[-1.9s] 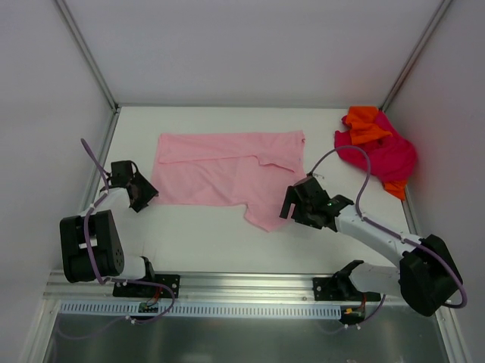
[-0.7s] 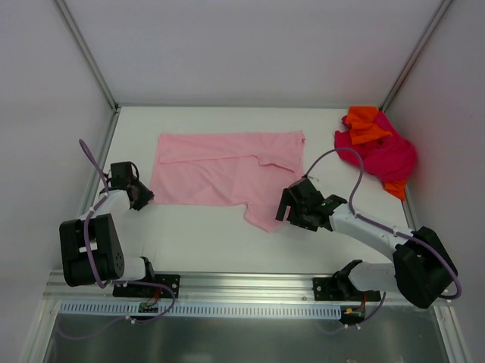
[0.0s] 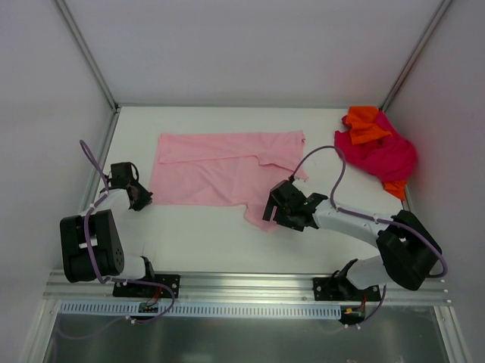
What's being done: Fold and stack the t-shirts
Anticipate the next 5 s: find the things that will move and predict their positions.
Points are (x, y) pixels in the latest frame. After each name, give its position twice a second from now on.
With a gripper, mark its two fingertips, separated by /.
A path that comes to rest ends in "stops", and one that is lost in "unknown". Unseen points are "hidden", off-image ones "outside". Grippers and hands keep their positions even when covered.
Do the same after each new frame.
robot's left gripper: (148, 202)/(149, 201) (148, 201)/(149, 200) (148, 201)/(149, 200) (148, 201)/(149, 200) (148, 201)/(149, 200) (148, 201)/(149, 200) (148, 201)/(149, 200) (147, 201)/(148, 201) (144, 199)/(145, 198) (144, 205)/(145, 204) (142, 210)/(143, 210)
robot's right gripper: (265, 217)/(287, 224) (270, 224)/(285, 228) (277, 214)/(279, 214) (282, 223)/(308, 223) (278, 232)/(296, 233) (278, 228)/(291, 229) (288, 230)/(288, 230) (292, 231)/(292, 231) (297, 225)/(297, 225) (300, 219)/(300, 219) (301, 217)/(301, 217)

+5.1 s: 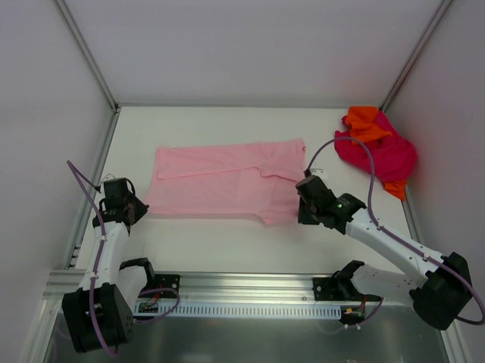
pink t-shirt: (230, 181) (230, 179) (228, 173) (228, 171) stops
robot's left gripper: (142, 210)/(143, 210) (141, 208)/(142, 207) (139, 184)/(140, 184) (141, 167)/(141, 167) (146, 161)/(146, 161) (144, 159)/(150, 156) (127, 146)/(149, 133) (172, 165)/(194, 158) (176, 167)/(197, 159) stops
robot's right gripper: (301, 217)/(301, 217) (301, 209)/(301, 209) (299, 187)/(299, 187) (295, 165)/(295, 165) (293, 164)/(293, 164) (280, 156)/(294, 156) (272, 126)/(294, 125) (278, 170)/(288, 170) (272, 159)/(277, 159) (261, 140)/(268, 140) (274, 141)/(274, 141)

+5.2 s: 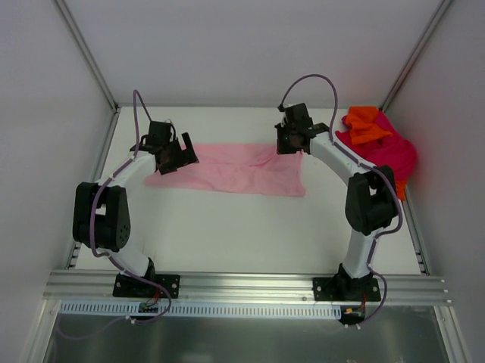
robot's left gripper: (177, 169)/(198, 161) (176, 172)/(198, 164) (175, 166)/(198, 161) (168, 142)/(192, 144) (160, 172)/(184, 163) (155, 171)/(179, 161) (155, 166)/(179, 156) (156, 167)/(180, 157) (154, 168)/(178, 159) (162, 156)/(187, 157) (170, 143)/(185, 158)
robot's right gripper: (278, 152)/(278, 152) (263, 163)/(263, 163) (247, 138)/(258, 136) (263, 117)/(289, 113) (263, 162)/(277, 161) (255, 144)/(260, 144) (257, 138)/(259, 138) (264, 155)/(264, 155) (251, 152)/(251, 152) (235, 129)/(259, 124) (261, 147)/(284, 159)

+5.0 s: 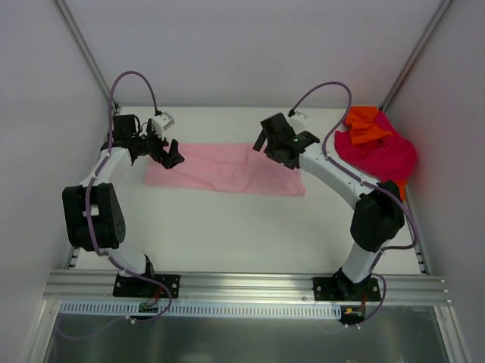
pink t-shirt: (227, 168) (227, 168) (227, 168) (225, 169) (226, 179) (231, 191) (239, 198) (243, 201) stops
robot's left gripper: (170, 143)/(185, 158) (169, 141)/(182, 156) (172, 155)/(184, 170) (169, 160)/(184, 174) (175, 183)/(196, 191) (188, 223)/(212, 223) (217, 246)/(243, 245) (230, 253)/(256, 252) (232, 221)/(261, 223) (179, 209)/(205, 203) (191, 207)/(216, 204)
robot's right gripper: (261, 147)/(284, 159) (265, 154)/(282, 171) (269, 155)/(285, 172) (265, 149)/(281, 166) (262, 156)/(278, 171) (253, 148)/(273, 157) (237, 145)/(259, 149) (233, 148)/(255, 149) (234, 124)/(257, 121) (285, 141)/(312, 138) (282, 202)/(306, 203)

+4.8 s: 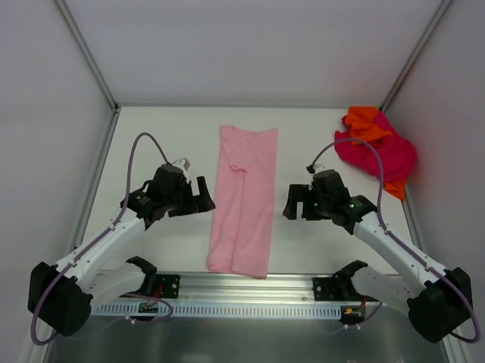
pink t-shirt: (244, 201) (244, 201) (244, 201) (244, 200) (244, 193) (245, 186) stops
robot's left gripper: (190, 209)/(214, 205) (200, 194)/(217, 192) (228, 166)/(228, 166) (226, 166)/(227, 166) (231, 161)/(231, 161) (230, 153)/(231, 153) (208, 132)/(231, 130) (191, 208)/(214, 201) (198, 245)/(217, 238) (201, 249)/(217, 242) (208, 249)/(220, 245)
robot's right gripper: (284, 212)/(308, 212) (279, 184)/(289, 185) (260, 153)/(260, 153) (263, 166)/(263, 166) (262, 158)/(262, 158) (261, 153)/(263, 153) (253, 111)/(276, 110) (274, 211)/(298, 214) (276, 245)/(294, 251) (265, 248)/(278, 253) (263, 248)/(274, 252)

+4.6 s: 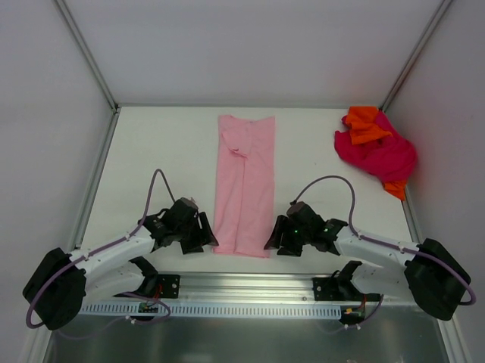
pink t-shirt: (245, 186) (245, 186) (245, 186) (245, 186) (245, 180) (245, 168) (245, 166) (245, 165) stops
robot's left gripper: (202, 249)/(217, 243) (209, 249)/(220, 245) (214, 249)/(221, 247) (217, 248)/(218, 248) (219, 233)/(220, 232) (216, 201)/(217, 201) (217, 193)/(218, 193) (218, 184)/(219, 184) (219, 178)/(220, 178) (219, 173)/(219, 173) (220, 169)/(220, 169)
robot's right gripper: (265, 247)/(277, 252) (263, 249)/(273, 253) (262, 253)/(269, 256) (267, 255)/(267, 255) (272, 237)/(272, 237) (271, 203)/(271, 203) (268, 189)/(268, 189) (270, 184)/(270, 184) (270, 176)/(270, 176) (269, 173)/(269, 173) (267, 167)/(267, 167)

